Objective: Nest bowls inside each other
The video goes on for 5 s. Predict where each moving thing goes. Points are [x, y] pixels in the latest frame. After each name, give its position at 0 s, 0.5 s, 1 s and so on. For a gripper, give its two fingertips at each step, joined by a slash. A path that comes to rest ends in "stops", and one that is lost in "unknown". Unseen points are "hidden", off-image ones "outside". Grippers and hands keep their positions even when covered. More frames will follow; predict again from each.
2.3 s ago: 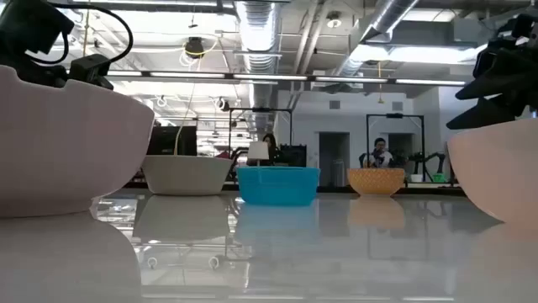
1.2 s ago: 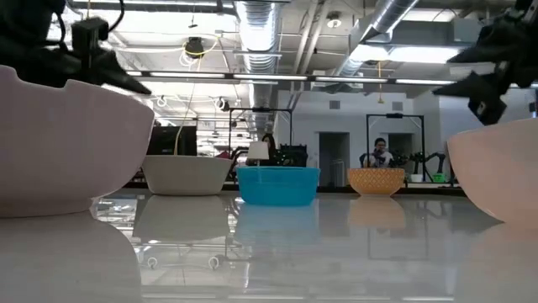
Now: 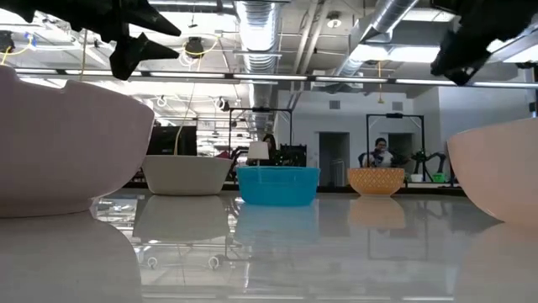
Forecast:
pink notched bowl: [44, 141] [44, 141] [44, 141] [44, 141] [44, 141] [44, 141] [44, 141] [44, 141] [61, 139] [64, 135] [62, 131]
peach bowl: [528, 170] [528, 170] [528, 170] [508, 140] [427, 78] [296, 37] [166, 4] [67, 65] [64, 93] [74, 113] [79, 126]
robot's left gripper: [178, 53]/[179, 34] [178, 52]/[179, 33] [178, 53]/[179, 33] [178, 53]/[179, 34] [178, 53]/[179, 34] [184, 30]/[184, 9] [175, 5]/outside outside outside [168, 4]/outside [168, 6]/outside
robot's right gripper: [459, 39]/[440, 66] [488, 107]/[467, 123] [512, 144]/[485, 158] [496, 189]/[495, 190] [380, 106]/[380, 106] [269, 53]/[269, 53] [142, 18]/[142, 18] [84, 80]/[84, 80] [104, 113]/[104, 113] [78, 85]/[88, 101] [93, 12]/[103, 40]

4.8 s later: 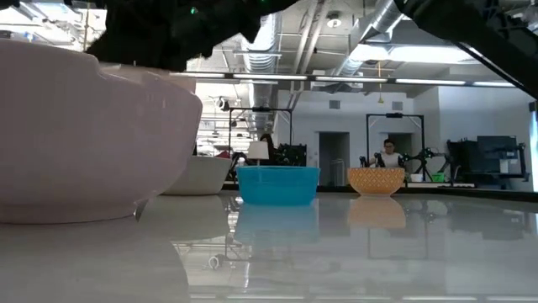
shallow beige bowl: [186, 174] [186, 174] [186, 174] [186, 174] [186, 174] [184, 174] [181, 174] [187, 175] [191, 173] [182, 168] [174, 163]
robot's left gripper: [168, 5]/outside [163, 23]/[163, 4] [146, 67]/[150, 53] [132, 122]/[141, 112] [148, 143]/[161, 133] [155, 148]/[168, 136] [125, 159]/[129, 154] [144, 149]/[142, 147] [158, 141]/[151, 143] [165, 168]/[159, 173] [179, 151]/[179, 151]
robot's right gripper: [82, 57]/[94, 85] outside/[129, 8] outside outside outside outside outside outside outside outside outside

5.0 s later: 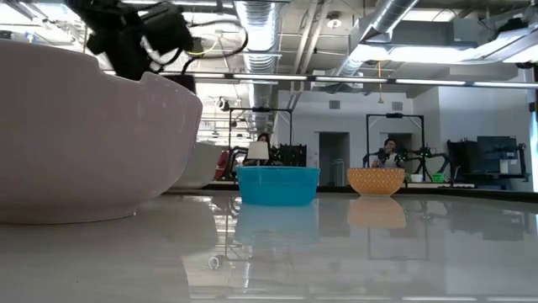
pink notched bowl: [62, 131] [62, 131] [62, 131] [63, 129] [68, 121] [80, 131] [92, 141] stops
peach bowl: hidden hidden hidden hidden [73, 95] [83, 101] [92, 106] [93, 120] stops
shallow beige bowl: [174, 163] [178, 106] [138, 37] [101, 19] [81, 54] [88, 60] [94, 67] [97, 98] stops
robot's left gripper: [179, 151]/[179, 151] [180, 82]/[180, 81] outside outside outside [77, 7]/outside [115, 63]/[90, 16] outside [208, 17]/outside [200, 16]/outside [194, 28]/[197, 8]
robot's right gripper: outside outside outside outside outside outside outside outside outside [378, 78]/[381, 80] [362, 110]/[367, 108]

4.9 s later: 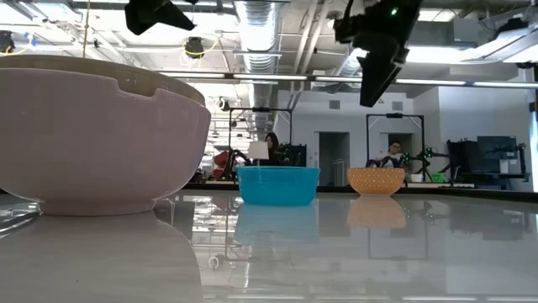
orange patterned bowl: [376, 181] [376, 181] [376, 181] [376, 181] [376, 181] [376, 181] [377, 180] [379, 173] [365, 152] [332, 93] [296, 35]
robot's right gripper: [362, 106]/[367, 104] [367, 120]/[369, 121] [376, 117]/[374, 125] [391, 147]/[390, 154] [384, 153]/[384, 158] [383, 166]/[384, 172] [382, 184]/[383, 186] [376, 171]/[376, 171] [357, 141]/[357, 141] [324, 71]/[324, 71] outside

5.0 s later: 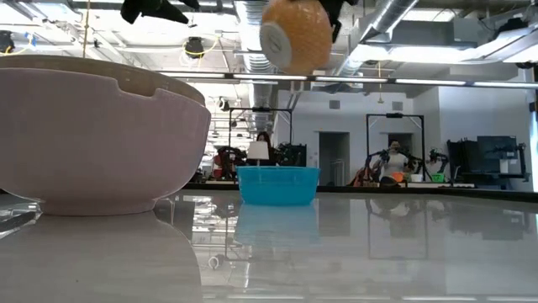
pink notched bowl: [92, 141] [99, 142] [106, 143] [119, 146] stops
peach bowl: [93, 120] [100, 117] [108, 113] [119, 121] [120, 124] stops
shallow beige bowl: [97, 98] [103, 92] [110, 86] [119, 93] [120, 97] stops
orange patterned bowl: [296, 35] hidden hidden [145, 84] [153, 82] hidden hidden hidden hidden hidden hidden
blue plastic bowl: [278, 185] [278, 185] [278, 185] [278, 185] [278, 185] [278, 185] [278, 185] [278, 185] [278, 185] [278, 183] [278, 174]
robot's left gripper: [188, 19]/[198, 7] [160, 32]/[170, 23] [160, 38]/[169, 30] [160, 38]/[169, 30] [162, 35]/[172, 26] [163, 38]/[171, 28] [164, 43]/[170, 31] [178, 58]/[181, 44] [181, 50]/[185, 36] [172, 39]/[177, 25] [171, 38]/[176, 24]
robot's right gripper: outside outside [129, 14]/[129, 14] [142, 61]/[142, 61] [132, 89]/[132, 93] [98, 24]/[107, 65] outside/[165, 8] outside/[235, 20] [286, 101]/[283, 114] [283, 152]/[282, 161] [293, 183]/[293, 185]

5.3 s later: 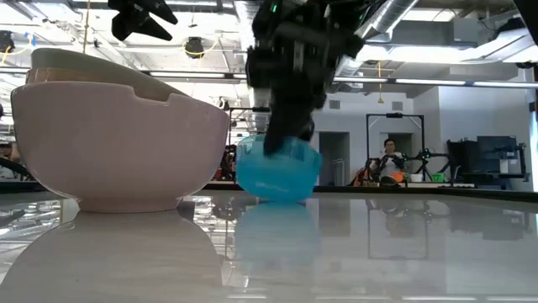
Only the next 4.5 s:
blue plastic bowl: [277, 168] [278, 176] [279, 184] [287, 185] [295, 181] [288, 140] [252, 81] [209, 62] [170, 81] [147, 102]
robot's right gripper: [266, 147]/[266, 148] [260, 65]/[260, 66] [295, 124]/[295, 131] [303, 178]/[301, 188] [299, 192]/[299, 192] [279, 124]/[279, 124] [237, 42]/[237, 42] [212, 13]/[212, 13] [143, 34]/[143, 34] [146, 111]/[146, 111]

